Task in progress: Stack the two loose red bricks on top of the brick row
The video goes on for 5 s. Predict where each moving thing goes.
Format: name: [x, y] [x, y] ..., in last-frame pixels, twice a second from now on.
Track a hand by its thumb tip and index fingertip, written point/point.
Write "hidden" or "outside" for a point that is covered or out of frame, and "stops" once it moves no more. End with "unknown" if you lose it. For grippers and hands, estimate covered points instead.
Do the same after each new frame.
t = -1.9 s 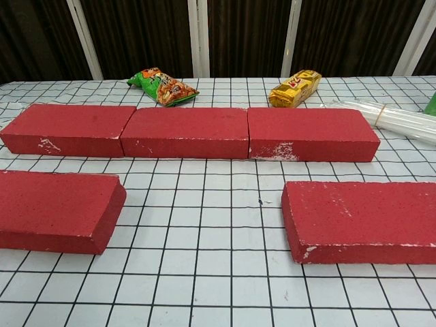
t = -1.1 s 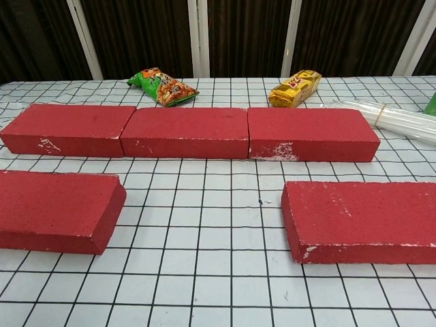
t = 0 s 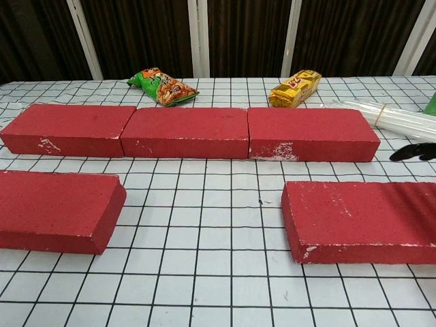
red brick with chipped edges: [381, 221] [381, 221] [381, 220] [380, 218] [381, 207] [369, 154] [318, 110] [270, 109] [247, 110] [245, 112] [244, 112]
right robot hand: [435, 238]/[391, 159] [410, 242]/[362, 162] [399, 247]/[350, 168] [396, 250]/[348, 172] [394, 238]/[352, 170] [379, 178]/[344, 118] [321, 123]/[301, 81] [273, 119]/[261, 83] [250, 119]/[242, 85] [248, 121]/[239, 87] [247, 123]/[237, 87]

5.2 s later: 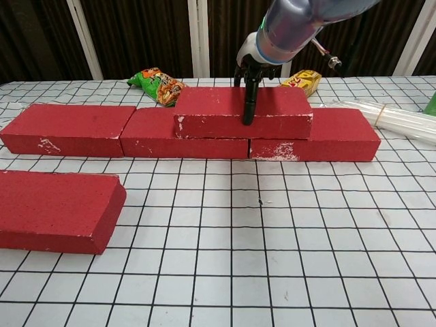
plain red brick: [29, 211] [29, 211] [29, 211] [29, 211] [29, 211] [29, 211] [30, 209] [32, 204] [34, 177] [30, 111] [48, 68]
right robot hand: [247, 123]/[236, 87] [269, 106]/[253, 62] [351, 79]/[323, 19] outside outside outside outside outside outside outside outside
left robot hand: outside outside outside outside outside [0, 222]/[33, 152] [0, 228]/[46, 158] [2, 230]/[55, 162] [7, 201]/[50, 142] [4, 127]/[37, 80] [22, 80]/[53, 41]

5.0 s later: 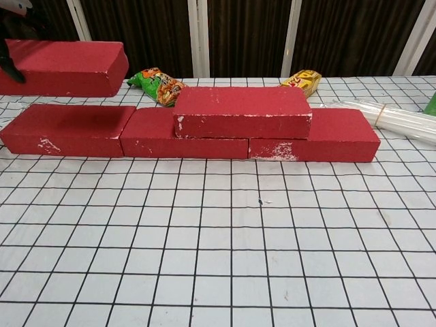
plain red brick: [48, 68] [80, 89] [97, 99] [105, 104] [109, 109] [111, 110] [111, 109] stops
left robot hand: [22, 80]/[53, 41] [59, 99]/[91, 65] [77, 108]/[105, 74] [86, 114]/[114, 80] [90, 118]/[119, 84] [92, 119]/[121, 85] [92, 118]/[121, 84] [95, 117]/[123, 82] [97, 118]/[125, 83] [96, 119]/[125, 84] [93, 118]/[122, 81]

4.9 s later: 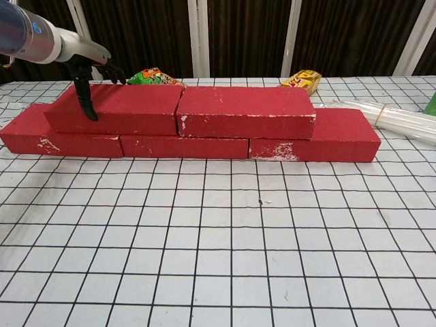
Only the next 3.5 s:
left robot hand: [95, 119]/[124, 83] [81, 108]/[110, 64] [18, 119]/[51, 72] [2, 137]/[44, 91] [10, 144]/[53, 102] [16, 145]/[57, 103] [14, 145]/[53, 102] [0, 140]/[37, 95]

